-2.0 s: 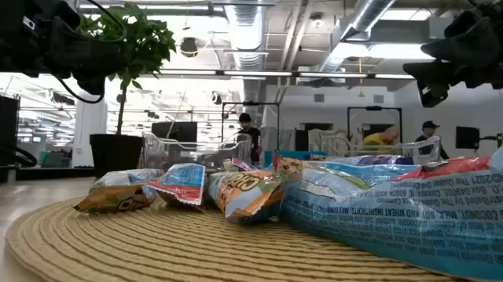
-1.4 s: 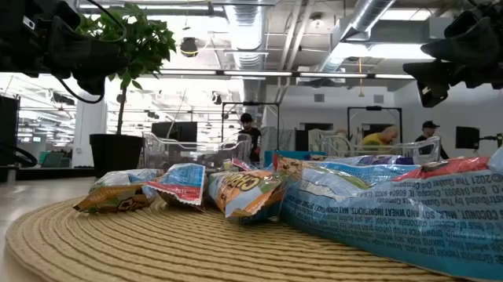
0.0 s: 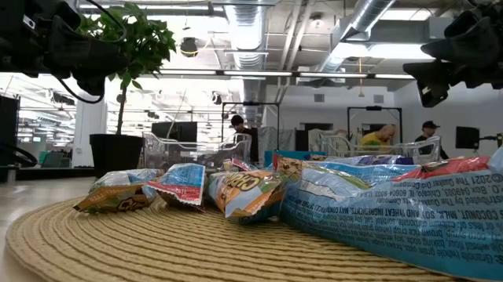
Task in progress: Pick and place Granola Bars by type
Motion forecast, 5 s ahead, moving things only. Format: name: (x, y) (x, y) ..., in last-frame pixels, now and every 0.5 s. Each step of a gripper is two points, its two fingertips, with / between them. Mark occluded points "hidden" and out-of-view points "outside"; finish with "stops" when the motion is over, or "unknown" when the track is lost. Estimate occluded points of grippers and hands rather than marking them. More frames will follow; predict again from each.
orange and blue granola bar: (119, 190) (119, 190) (119, 190) (119, 190) (119, 190) (116, 190) (96, 186) (164, 137) (199, 103) (204, 96) (212, 157)
orange and blue granola bar: (369, 174) (369, 174) (369, 174) (369, 174) (369, 174) (369, 174) (386, 175) (390, 175) stops
orange and blue granola bar: (246, 195) (246, 195) (246, 195) (246, 195) (246, 195) (246, 195) (259, 196) stops
red and blue granola bar: (397, 210) (397, 210) (397, 210) (397, 210) (397, 210) (397, 210) (406, 210) stops
robot's left gripper: (129, 63)/(119, 53) (125, 63)/(120, 42) (142, 41)/(140, 20) (165, 110)/(182, 93) (121, 156)/(148, 148) (121, 187)/(150, 180) (127, 201)/(144, 197) (181, 149)/(192, 147) (220, 81)/(225, 80) (210, 94)/(214, 94) (207, 95)/(221, 94)
robot's right gripper: (420, 54)/(404, 70) (420, 54)/(404, 70) (417, 55)/(402, 70) outside/(406, 19) outside/(407, 18) outside/(406, 21) outside/(406, 21) outside/(406, 22) outside/(406, 24) (420, 1)/(405, 27) (412, 27)/(401, 50)

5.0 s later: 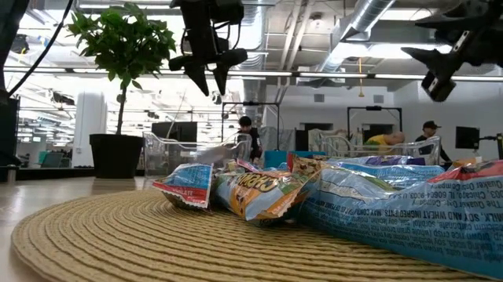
orange and blue granola bar: (212, 157) (209, 170) stops
orange and blue granola bar: (390, 175) (390, 175) (390, 175) (390, 175) (390, 175) (388, 174) (369, 173) (347, 122) (304, 40) (275, 26) (257, 19)
orange and blue granola bar: (262, 196) (262, 196) (262, 196) (262, 196) (262, 196) (257, 196) (244, 195) stops
red and blue granola bar: (409, 210) (409, 210) (409, 210) (409, 210) (409, 210) (406, 210) (396, 212) stops
purple and blue granola bar: (379, 168) (379, 168) (379, 168) (379, 168) (378, 167) (370, 165) (343, 155) (329, 156) (317, 158) stops
round woven placemat: (259, 237) (259, 237) (259, 237) (259, 237) (259, 237) (257, 237) (248, 237) stops
robot's left gripper: (207, 95)/(221, 94) (236, 79)/(253, 68) (232, 59)/(245, 44) (213, 69)/(215, 45) (180, 57)/(180, 30) (177, 53)/(175, 24) (177, 53)/(174, 24) (183, 50)/(183, 21) (224, 31)/outside (243, 27)/outside (251, 38)/(262, 8)
robot's right gripper: (412, 27)/(401, 50) (409, 47)/(403, 64) (441, 73)/(444, 96) (446, 107)/(463, 134) (438, 161)/(459, 183) (434, 192)/(457, 210) (390, 178)/(397, 184) (364, 118)/(365, 118) (285, 24)/(285, 24) (266, 19)/(266, 19) (257, 17)/(257, 17)

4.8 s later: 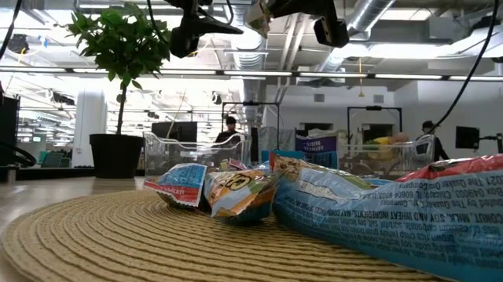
orange and blue granola bar: (258, 17) (255, 21) (253, 25) (245, 36) (223, 73) (210, 116) (209, 157) (214, 166) stops
robot's left gripper: (245, 33)/(255, 2) (253, 47)/(266, 18) (255, 41)/(259, 34) (255, 40)/(256, 40) (228, 79)/(228, 79) (212, 68)/(213, 68) (201, 76)/(207, 78) (232, 72)/(237, 68) (220, 35)/(225, 19) outside (242, 62)/(270, 36)
robot's right gripper: (264, 16)/(264, 16) (259, 24)/(259, 24) (256, 24)/(256, 24) (255, 23)/(255, 24) (267, 33)/(277, 55) (283, 37)/(293, 56) (299, 44)/(306, 52) (306, 42)/(311, 50) (325, 25)/(328, 40) (359, 11)/(357, 31) (376, 25)/(368, 41)

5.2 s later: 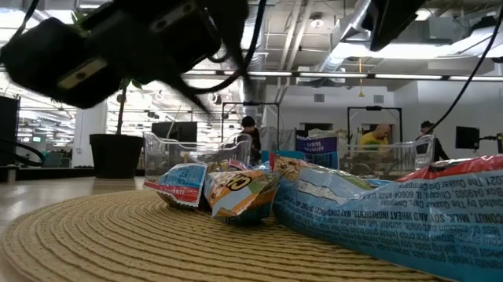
orange and blue granola bar: (240, 195) (240, 197) (224, 203) (214, 191) (232, 137) (239, 85) (232, 51) (222, 78) (213, 105) (206, 161) (206, 161)
red and blue granola bar: (178, 186) (178, 186) (173, 185) (168, 181) (170, 180) stops
red and blue granola bar: (393, 212) (393, 212) (388, 212) (381, 210) stops
red and blue granola bar: (234, 174) (234, 174) (233, 176) (230, 174) (230, 162) (228, 161) (222, 174) stops
purple and blue granola bar: (317, 158) (317, 158) (313, 158) (307, 158) stops
robot's left gripper: (225, 124)/(258, 103) (213, 183)/(252, 166) (189, 211)/(229, 197) (187, 211)/(203, 205) (217, 183)/(217, 183) (272, 35)/(272, 35) (239, 50)/(239, 50) (223, 80)/(223, 80) (208, 101)/(208, 101) (203, 112)/(209, 111) (237, 80)/(246, 73)
robot's right gripper: (383, 38)/(375, 50) (390, 39)/(381, 51) (389, 38)/(380, 50) (389, 38)/(379, 49) (384, 37)/(376, 48) (333, 7)/(333, 20) outside/(323, 13) outside/(317, 12) (318, 34)/(324, 38) stops

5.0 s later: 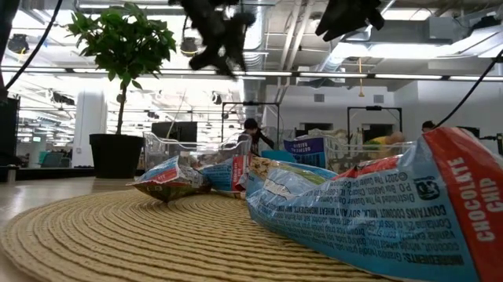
orange and blue granola bar: hidden hidden hidden hidden hidden hidden (270, 120) (258, 71) (243, 27) (238, 19) (235, 28)
purple and blue granola bar: (307, 158) (307, 158) (307, 158) (309, 158) (321, 159) (332, 160) (337, 160) stops
robot's left gripper: (237, 80)/(246, 73) outside outside outside outside outside (169, 6)/(168, 1) (185, 19)/(188, 2) (222, 27)/(229, 5) (232, 30)/(239, 11) (235, 21)/(236, 18)
robot's right gripper: (317, 35)/(323, 40) (326, 45)/(334, 55) (302, 74)/(320, 92) (235, 95)/(260, 106) (241, 149)/(267, 153) (247, 185)/(272, 186) (256, 166)/(261, 167) (257, 58)/(259, 60) (237, 21)/(239, 23) (234, 15)/(236, 18) (232, 14)/(235, 17)

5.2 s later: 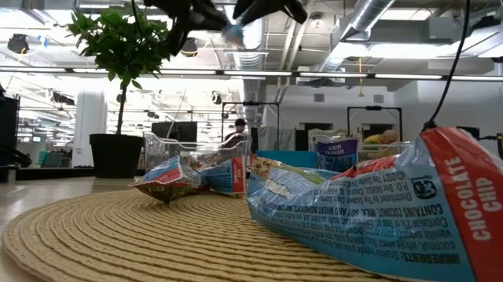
orange and blue granola bar: (233, 34) (204, 83) (204, 128) (211, 152) (212, 156) stops
purple and blue granola bar: (337, 160) (337, 160) (337, 160) (337, 160) (337, 160) (337, 160) (337, 160) (337, 160) (335, 162) (330, 167) (324, 172)
robot's left gripper: (231, 30)/(232, 28) (205, 69)/(206, 69) (201, 77)/(204, 76) (211, 83)/(218, 81) outside outside outside outside stops
robot's right gripper: (235, 20)/(240, 25) (256, 16)/(267, 23) (262, 12)/(272, 19) (262, 12)/(271, 18) outside (339, 25)/(350, 37) (400, 60)/(404, 78) (358, 127)/(371, 140) (335, 154)/(351, 166) (322, 166)/(339, 177) (307, 161)/(327, 175)

